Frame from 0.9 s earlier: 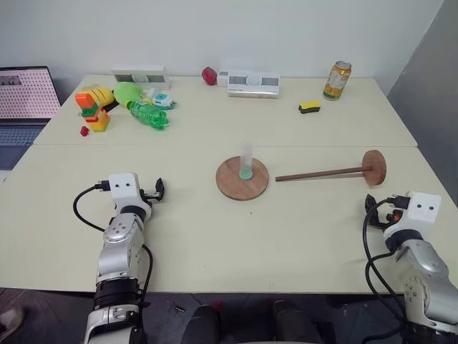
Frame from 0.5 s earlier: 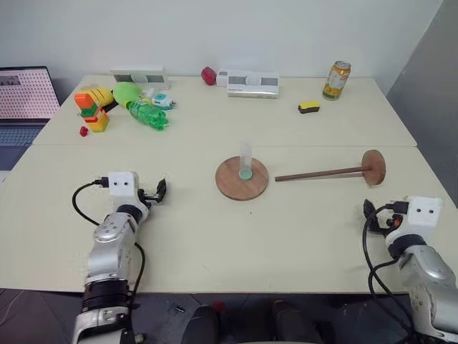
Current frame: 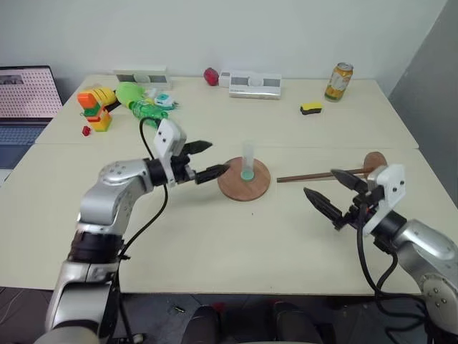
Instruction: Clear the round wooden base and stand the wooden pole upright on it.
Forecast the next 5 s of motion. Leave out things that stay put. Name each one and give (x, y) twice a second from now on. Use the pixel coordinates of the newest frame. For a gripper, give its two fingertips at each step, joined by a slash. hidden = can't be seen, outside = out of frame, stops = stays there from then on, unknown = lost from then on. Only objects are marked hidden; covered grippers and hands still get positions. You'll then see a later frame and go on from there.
clear tube with green cap: (246, 162) (246, 162) (248, 163) (186, 119) (128, 129) (128, 140) (127, 140) (125, 141) (125, 141) (128, 141) (129, 140)
left gripper: (213, 144)/(230, 166) (239, 138)/(255, 160) (248, 147)/(256, 156) (174, 101)/(189, 104) (117, 112)/(126, 112) (119, 127)/(135, 126) (168, 137)/(183, 148) (217, 148)/(230, 170) (247, 153)/(258, 182) (249, 156)/(259, 185) (248, 157)/(260, 186)
right gripper: (303, 188)/(331, 170) (284, 176)/(313, 153) (285, 181)/(313, 159) (273, 178)/(298, 153) (257, 176)/(278, 147) (260, 175)/(280, 149) (286, 173)/(308, 161) (312, 170)/(336, 172) (332, 158)/(357, 171) (339, 150)/(360, 163) (347, 157)/(360, 162)

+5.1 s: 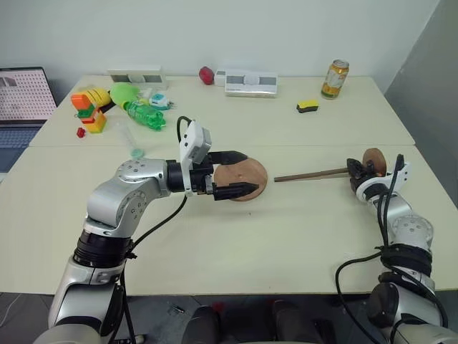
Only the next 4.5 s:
clear tube with green cap: (129, 140) (116, 145) (123, 142) (129, 140) stops
wooden pole with disc end: (343, 169) (323, 105) (281, 106) (246, 107) (242, 108) (245, 111) (245, 112) (240, 112) stops
left gripper: (248, 157)/(260, 186) (226, 167)/(241, 193) (209, 174)/(231, 194) (195, 178)/(224, 193) stops
right gripper: (348, 159)/(360, 162) (321, 91)/(333, 92) (272, 98)/(284, 97) (232, 103)/(243, 101) (227, 105)/(238, 103) (230, 109)/(241, 106) (230, 111)/(240, 109) (225, 111)/(236, 107) (221, 110)/(233, 106) (223, 137)/(241, 128)

